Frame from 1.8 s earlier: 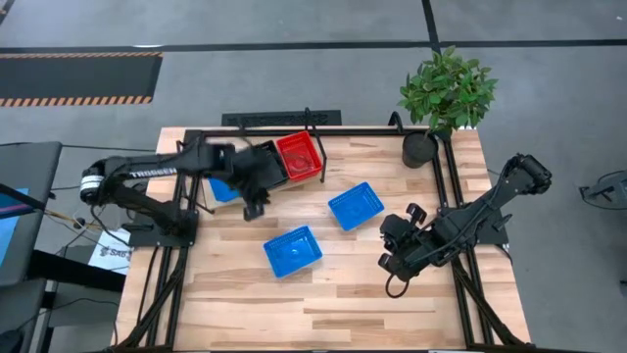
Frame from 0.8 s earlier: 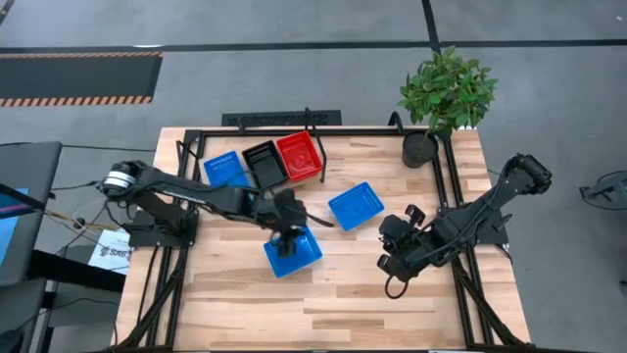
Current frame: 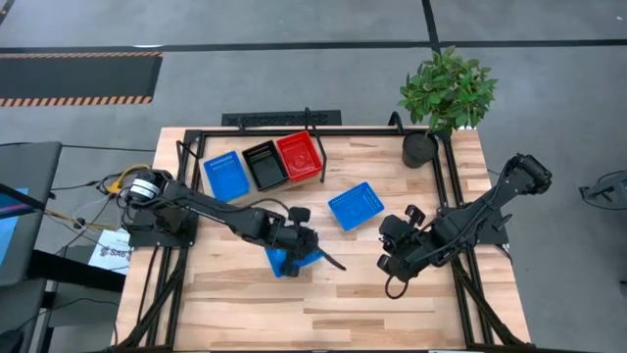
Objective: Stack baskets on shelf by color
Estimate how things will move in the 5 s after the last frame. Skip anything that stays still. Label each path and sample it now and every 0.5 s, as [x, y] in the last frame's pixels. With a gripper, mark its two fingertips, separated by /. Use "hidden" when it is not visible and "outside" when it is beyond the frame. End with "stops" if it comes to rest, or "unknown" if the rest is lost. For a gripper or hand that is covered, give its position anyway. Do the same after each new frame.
blue plastic basket: [293, 251] [293, 251] [293, 251] [293, 251] [297, 249] [275, 220] [253, 191] [218, 165] [219, 165] stops
robot's left gripper: [311, 241]/[310, 247] [315, 232]/[309, 240] [276, 251]/[269, 259] [275, 257]/[266, 266] [278, 260]/[276, 263] [285, 258]/[285, 258] [270, 213]/[270, 213] [234, 186]/[234, 186] stops

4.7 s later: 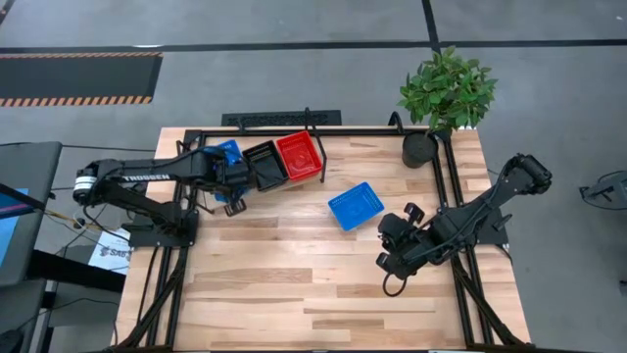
robot's left gripper: [234, 185]/[234, 185] [232, 185]/[232, 185] [230, 189]/[230, 189] [232, 190]/[232, 190] [232, 191]/[233, 194] [246, 186]/[249, 197] [314, 202]/[312, 215] [347, 209]/[342, 220] [347, 203]/[342, 214] [345, 208]/[339, 218] [341, 211]/[334, 220]

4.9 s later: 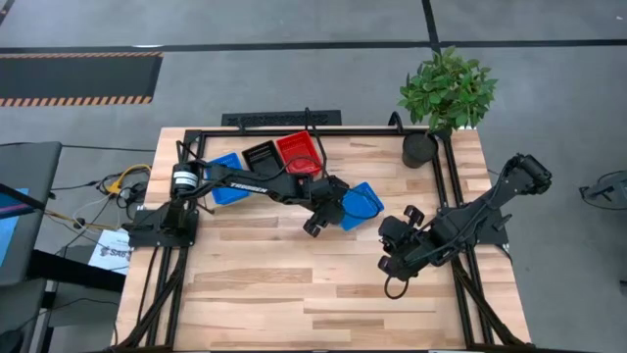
blue plastic basket: [356, 206] [356, 202] [338, 214] [296, 200] [239, 170] [221, 168] [221, 171] stops
robot's left gripper: [342, 211]/[335, 220] [340, 214]/[338, 216] [337, 231]/[337, 231] [295, 224]/[295, 224] [251, 193]/[251, 193] [232, 187]/[232, 187] [227, 190]/[227, 190] stops

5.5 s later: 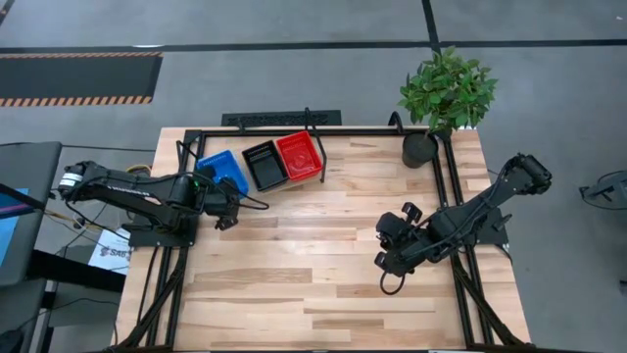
robot's left gripper: [230, 195]/[230, 195] [230, 194]/[232, 198] [233, 189]/[235, 196] [244, 217]/[244, 217] [233, 213]/[234, 213] [227, 203]/[227, 203] [227, 201]/[227, 201] [249, 196]/[249, 196] [235, 186]/[235, 186] [232, 210]/[232, 210] [221, 245]/[221, 245]
robot's right gripper: [376, 238]/[380, 231] [376, 238]/[380, 231] [376, 238]/[380, 231] [376, 238]/[380, 231] [376, 238]/[380, 231] [376, 239]/[379, 231] [375, 239]/[379, 232] [350, 224]/[352, 216] [393, 171]/[397, 163] [407, 176]/[409, 170] [399, 192]/[399, 187]

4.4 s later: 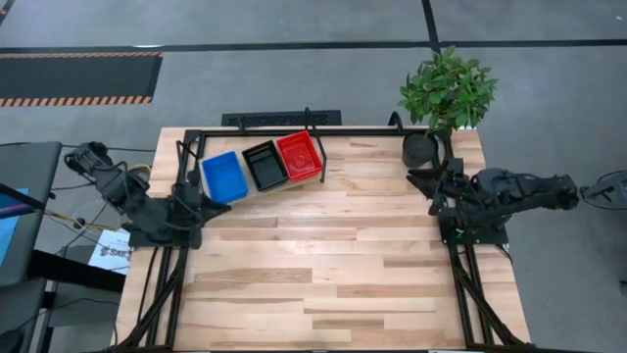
robot's left gripper: [232, 207]/[232, 207] [224, 241]/[224, 241] [217, 254]/[217, 254] [232, 244]/[232, 244] [231, 251]/[231, 251] stops
robot's right gripper: [405, 176]/[407, 170] [402, 188]/[403, 182] [392, 202]/[392, 196] [391, 201]/[391, 195] [388, 205]/[388, 199] stops

